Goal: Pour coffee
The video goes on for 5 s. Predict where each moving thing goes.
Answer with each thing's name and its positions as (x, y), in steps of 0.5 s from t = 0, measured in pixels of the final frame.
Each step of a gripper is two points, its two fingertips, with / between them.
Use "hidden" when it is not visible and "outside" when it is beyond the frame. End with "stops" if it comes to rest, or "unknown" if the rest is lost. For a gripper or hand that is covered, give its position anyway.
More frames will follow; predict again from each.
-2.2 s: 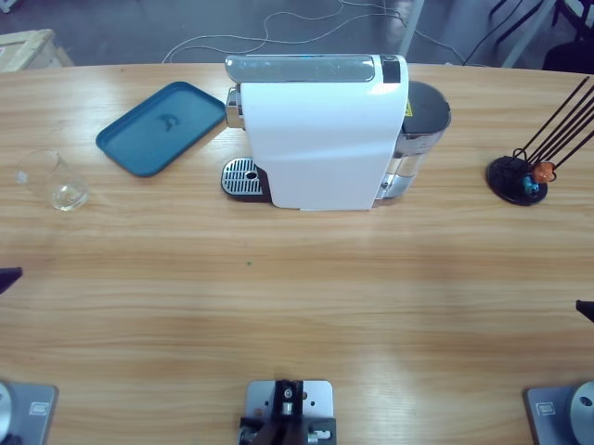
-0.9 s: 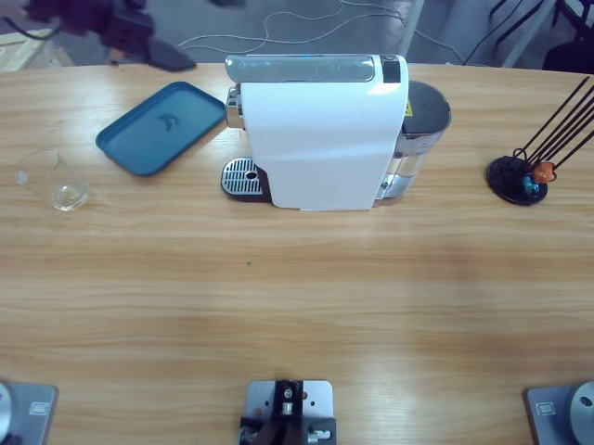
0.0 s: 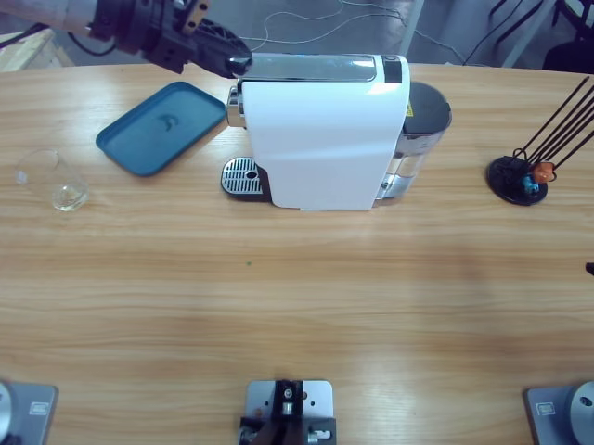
chrome coffee machine lid: (302, 68) (356, 32) (368, 32) (373, 32) stops
left gripper: (243, 72)/(251, 56) outside (102, 180)/(56, 140) (100, 182)/(51, 141) (98, 187)/(43, 143) (97, 188)/(40, 144) (97, 187)/(40, 144) (97, 189)/(41, 145) (101, 202)/(45, 159) (92, 211)/(39, 169) (76, 210)/(24, 168)
right gripper: (586, 267)/(592, 236) outside (542, 172)/(557, 159) (536, 173)/(550, 160) (526, 173)/(538, 160) (523, 173)/(533, 161) (525, 173)/(533, 162) (531, 170)/(538, 159) outside outside (328, 21)/(332, 6)

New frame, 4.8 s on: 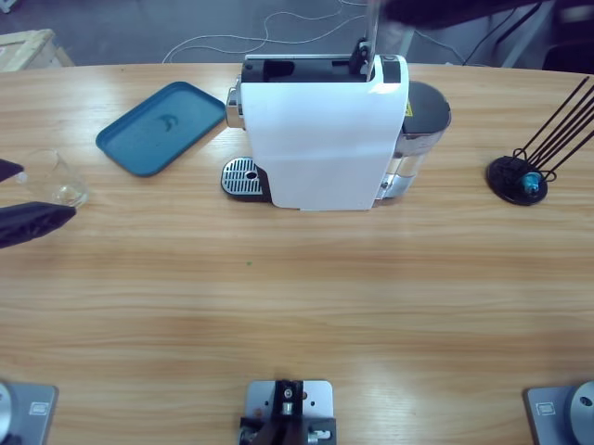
orange coffee capsule: hidden (228, 11) (249, 34) (261, 53) (267, 60) hidden hidden hidden hidden hidden hidden
chrome coffee machine lid: (373, 32) (373, 32) (373, 32) (373, 32) (373, 32) (373, 32) hidden (373, 32) (359, 33) (319, 33) (297, 53)
left gripper: (76, 210)/(24, 168) (76, 210)/(24, 168) (75, 214)/(23, 172) (78, 219)/(27, 177) (80, 216)/(28, 175) (81, 218)/(29, 176) (81, 208)/(29, 167) (81, 207)/(29, 166) (84, 208)/(32, 167) (84, 207)/(32, 166) (84, 198)/(32, 159)
right gripper: (385, 13)/(392, 2) (241, 33)/(241, 13) (262, 62)/(261, 39) (275, 80)/(272, 56) (279, 87)/(279, 60) (268, 87)/(288, 43) (322, 74)/(313, 32) outside outside (277, 6)/(275, 0) (255, 44)/(255, 30)

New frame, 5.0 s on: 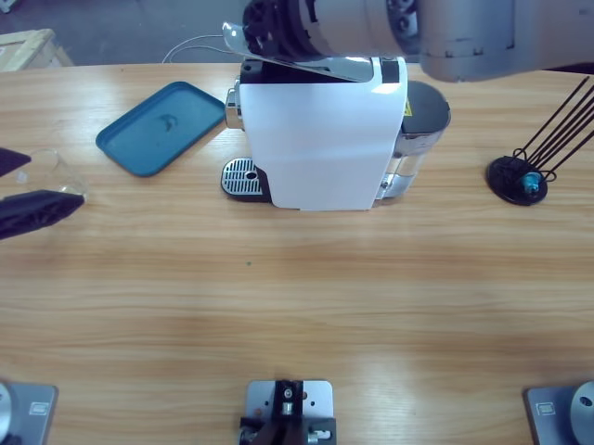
clear glass cup: (53, 180) (53, 180) (53, 180) (53, 180) (53, 180) (53, 180) (54, 180) (57, 178) (57, 180) (101, 162) (182, 133)
chrome coffee machine lid: (297, 53) (297, 59) (299, 64) stops
left gripper: (84, 198)/(32, 159) (81, 188)/(28, 148) (81, 188)/(28, 148) (52, 170)/(17, 135) (21, 150)/(10, 125) (51, 166)/(35, 148) (78, 178)/(58, 166) (89, 177)/(71, 164) (91, 180)/(72, 169) (139, 181)/(100, 145) (207, 156)/(185, 116)
right gripper: (255, 44)/(255, 30) (254, 56)/(254, 41) (256, 65)/(256, 50) (277, 63)/(275, 47) (349, 82)/(355, 59) (457, 166)/(487, 128) (541, 234)/(591, 184) (526, 238)/(581, 186) (519, 239)/(575, 186) (535, 244)/(589, 187) (580, 264)/(592, 213)

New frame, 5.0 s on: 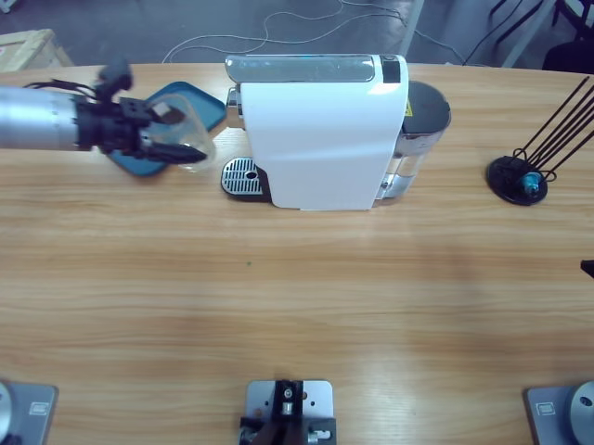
clear glass cup: (182, 133) (209, 152) (227, 163) (230, 161) stops
left gripper: (207, 156)/(185, 116) (230, 177)/(214, 138) (245, 187)/(232, 150) (249, 183)/(236, 146) (250, 179)/(237, 141) (220, 177)/(200, 133) (168, 181)/(135, 137) (148, 185)/(109, 140) (145, 185)/(104, 141) (146, 187)/(103, 145) (148, 189)/(106, 147)
right gripper: (580, 264)/(592, 213) (582, 260)/(592, 209) (583, 256)/(592, 205) (583, 255)/(592, 205) (584, 254)/(592, 204) (584, 254)/(592, 204) outside outside (390, 43)/(394, 35) (389, 48)/(393, 40) (388, 55)/(392, 47)

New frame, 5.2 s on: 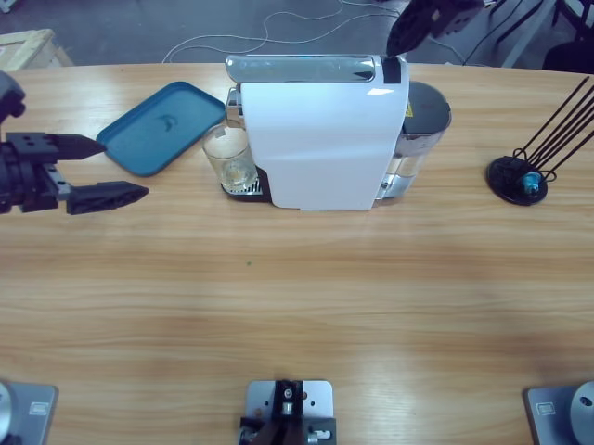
left gripper: (148, 190)/(108, 148) (150, 193)/(110, 151) (152, 195)/(112, 154) (154, 197)/(114, 156) (155, 198)/(115, 157) (156, 202)/(117, 159) (146, 209)/(107, 163) (130, 212)/(89, 165) (133, 204)/(92, 159) (144, 203)/(103, 159) (141, 184)/(97, 142)
right gripper: (388, 58)/(392, 50) outside outside outside (375, 7)/(394, 0) (425, 120)/(467, 80) (462, 206)/(520, 145) (464, 225)/(517, 171) (467, 253)/(514, 201) (468, 256)/(514, 206) (465, 258)/(511, 208)

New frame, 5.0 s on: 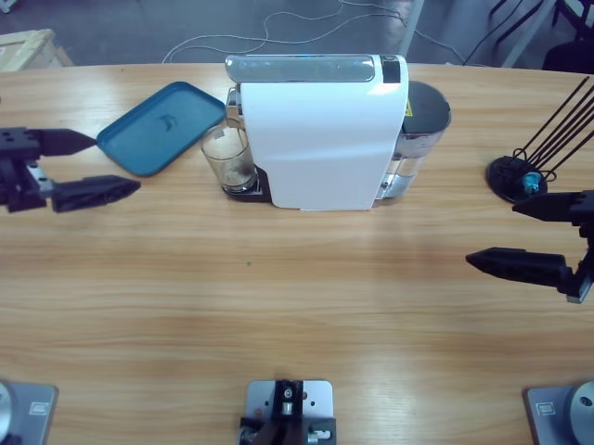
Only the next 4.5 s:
clear glass cup: (229, 159) (229, 159) (229, 159) (229, 159) (229, 159) (229, 159) (198, 142) (158, 121) (145, 110) (153, 107)
left gripper: (141, 184)/(97, 142) (176, 176)/(143, 132) (211, 168)/(189, 123) (229, 164)/(211, 120) (234, 164)/(217, 121) (239, 163)/(223, 123) (211, 144)/(190, 108) (174, 120)/(147, 90) (163, 105)/(135, 84) (169, 100)/(142, 83)
right gripper: (465, 258)/(511, 208) (457, 263)/(502, 214) (449, 269)/(493, 220) (445, 271)/(488, 223) (443, 272)/(485, 224) stops

